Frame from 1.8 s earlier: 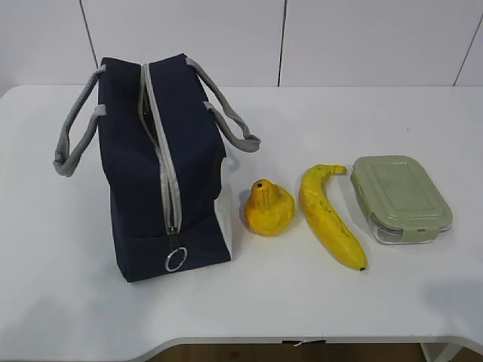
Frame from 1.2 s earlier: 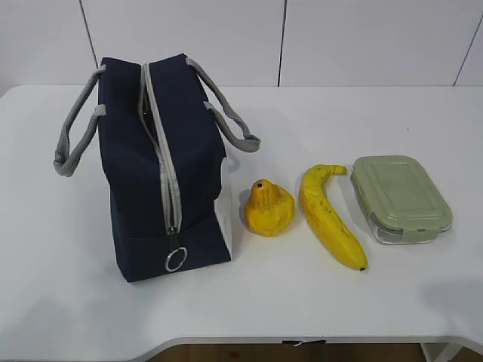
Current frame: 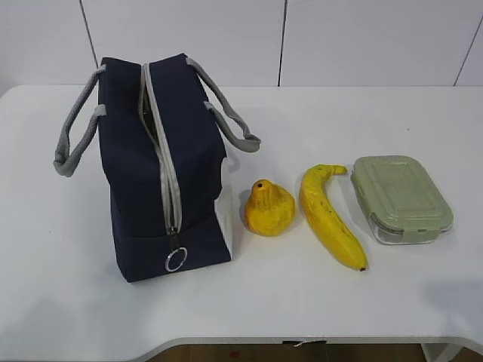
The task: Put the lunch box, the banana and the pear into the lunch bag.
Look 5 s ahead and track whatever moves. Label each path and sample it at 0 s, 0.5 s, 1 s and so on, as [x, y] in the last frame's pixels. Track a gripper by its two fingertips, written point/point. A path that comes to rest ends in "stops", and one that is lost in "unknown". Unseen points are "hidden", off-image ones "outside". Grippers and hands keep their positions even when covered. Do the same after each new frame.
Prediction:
robot's right gripper: outside outside outside [454, 150]/outside [418, 148]/[444, 155] [432, 146]/[453, 154] [425, 159]/[450, 168] [428, 163]/[453, 170] [430, 156]/[453, 163] [430, 169]/[451, 178] [422, 182]/[441, 192]

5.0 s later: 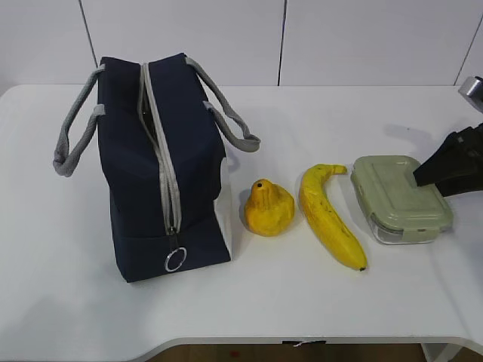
robot's right gripper: [421, 182]/[440, 192] [419, 182]/[437, 193] [419, 182]/[437, 193] [419, 182]/[437, 193] [419, 181]/[438, 194] [417, 181]/[437, 194] [410, 182]/[430, 195] [410, 187]/[428, 199] [411, 187]/[424, 197] stops

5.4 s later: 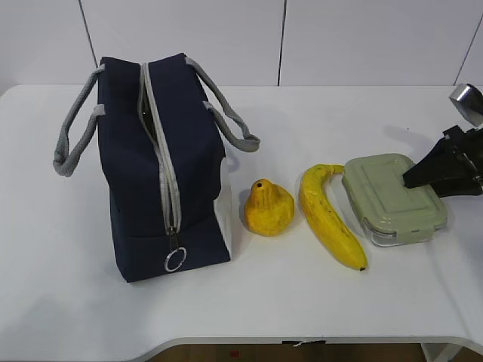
lunch box with green lid: [395, 199] [399, 196] [403, 170] [408, 149] [412, 141] stops
robot's left gripper: outside outside outside outside outside outside outside [17, 63]/[38, 38] [79, 79]/[102, 58] [93, 88]/[117, 71] [98, 103]/[123, 88]
robot's right gripper: [410, 185]/[423, 195] [414, 180]/[428, 190] [419, 159]/[433, 171] [425, 130]/[440, 142] [428, 123]/[443, 137] stops

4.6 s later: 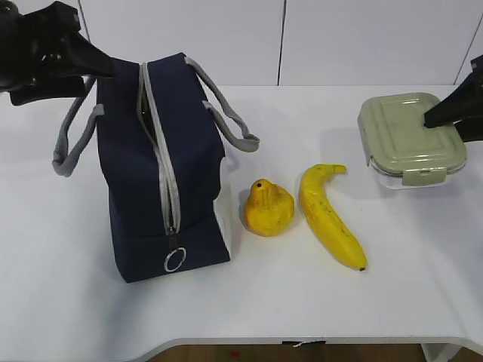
navy lunch bag: [164, 167] [163, 167] [155, 161] [147, 139] [140, 138] [142, 140] [142, 140] [149, 140] [153, 139] [144, 135] [142, 134]
lunch box with green lid: [412, 140] [412, 140] [412, 140] [406, 128] [383, 105] [317, 60] [252, 63] [214, 78] [199, 94] [179, 98] [161, 101]
robot's left gripper: [90, 87]/[115, 70] [101, 108]/[125, 92] [114, 93]/[114, 93] [118, 65]/[118, 65] [118, 64]/[118, 64] [122, 67]/[122, 67] [121, 67]/[121, 67] [141, 58]/[141, 58] [144, 52]/[144, 52] [146, 50]/[146, 50] [157, 51]/[157, 51]
robot's right gripper: [428, 122]/[443, 136] [428, 123]/[443, 136] [428, 123]/[443, 137] [423, 111]/[438, 129] [401, 80]/[415, 98] [333, 35]/[349, 56] [265, 28]/[284, 51] [221, 55]/[242, 75] [220, 73]/[240, 87] [182, 86]/[202, 100] [164, 89]/[185, 104]

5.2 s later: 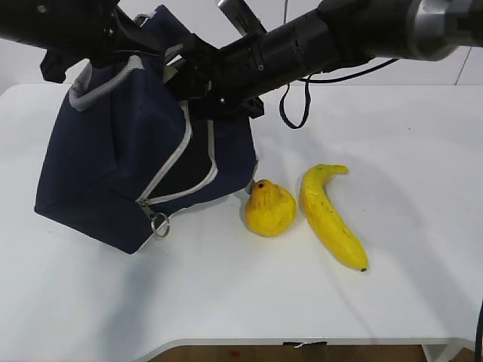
navy lunch bag: [145, 136] [136, 135] [140, 132] [163, 134] [180, 137] [171, 141] [164, 144] [150, 146] [145, 148] [141, 149] [139, 149]
lunch box with green lid: [155, 102] hidden hidden hidden [185, 165] [169, 168] [155, 171] [137, 175] [134, 176] hidden hidden
yellow pear: [269, 209] [269, 209] [269, 209] [277, 212] [288, 215] [278, 215] [266, 216] stops
robot's left gripper: [159, 49]/[159, 49] [172, 50]/[172, 50] [173, 49]/[173, 49] [174, 44]/[174, 44] [148, 46]/[148, 46] [127, 74]/[127, 74] [121, 81]/[121, 81] [118, 84]/[118, 84] stops
robot's right gripper: [162, 95]/[181, 109] [149, 98]/[169, 109] [149, 99]/[169, 108] [145, 93]/[169, 105] [141, 87]/[164, 101] [200, 90]/[222, 98] [260, 64]/[286, 65] [294, 48]/[324, 46] [316, 148]/[345, 144] [330, 189]/[359, 183] [323, 177]/[353, 174]

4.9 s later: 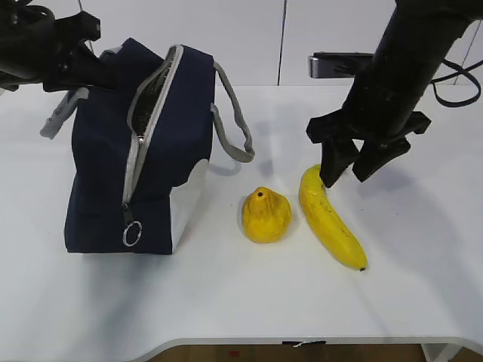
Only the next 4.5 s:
yellow banana: [328, 217] [328, 217] [328, 217] [328, 217] [328, 217] [328, 218] [330, 218] [332, 204] [325, 160] [288, 93]
robot's right gripper: [325, 182]/[356, 178] [314, 189]/[346, 185] [305, 197]/[337, 194] [303, 211]/[334, 207] [301, 208]/[331, 204] [301, 211]/[330, 207] [306, 210]/[326, 208] [304, 195]/[324, 192] [305, 164]/[324, 161] [264, 62]/[285, 65]

